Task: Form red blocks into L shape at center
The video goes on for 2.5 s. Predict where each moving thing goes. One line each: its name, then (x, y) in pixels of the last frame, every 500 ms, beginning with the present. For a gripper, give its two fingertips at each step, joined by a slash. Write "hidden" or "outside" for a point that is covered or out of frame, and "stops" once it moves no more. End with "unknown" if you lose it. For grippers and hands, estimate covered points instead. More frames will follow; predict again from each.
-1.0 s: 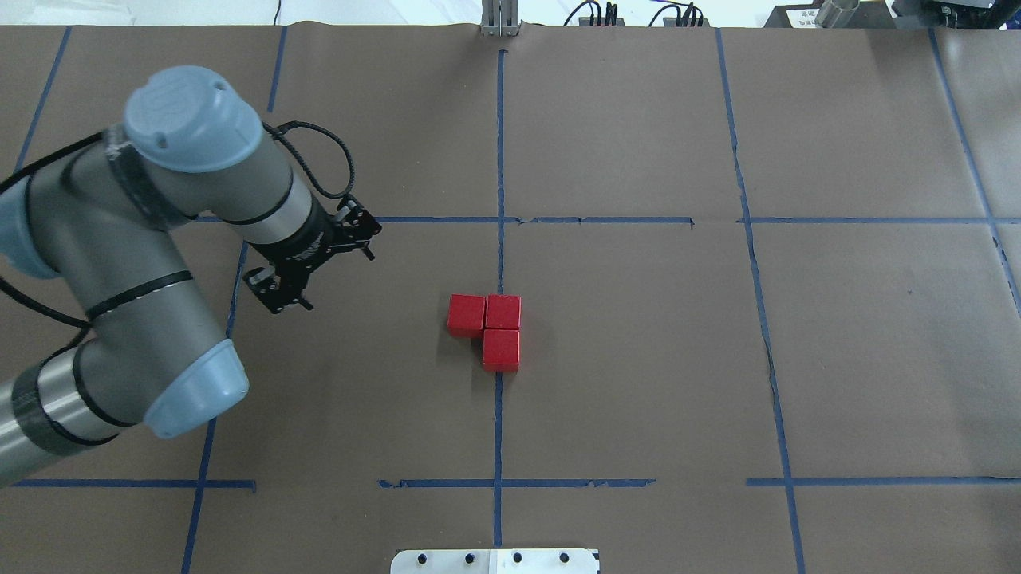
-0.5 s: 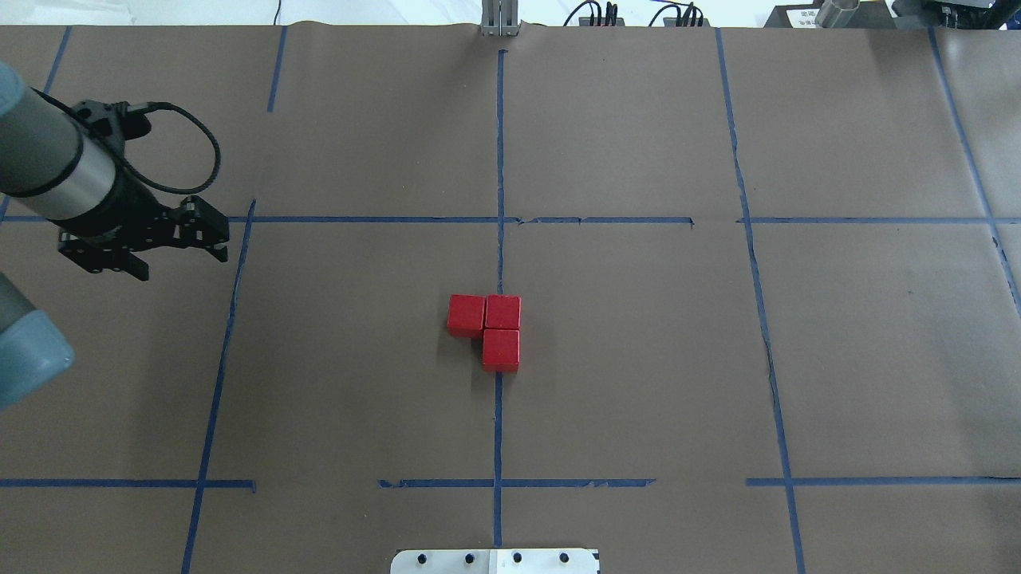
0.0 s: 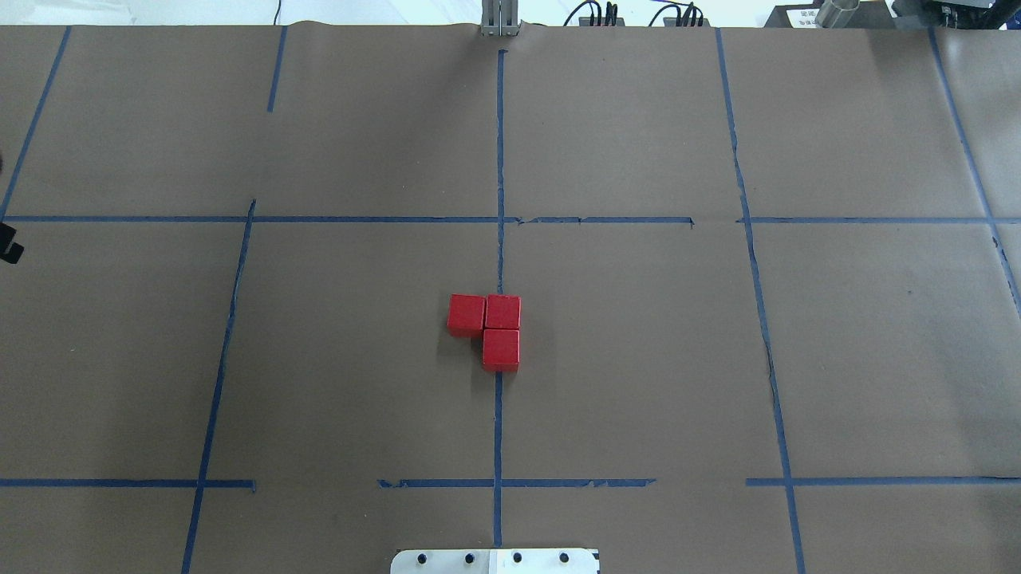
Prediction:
robot's left gripper: outside/(9, 260) outside outside outside outside outside

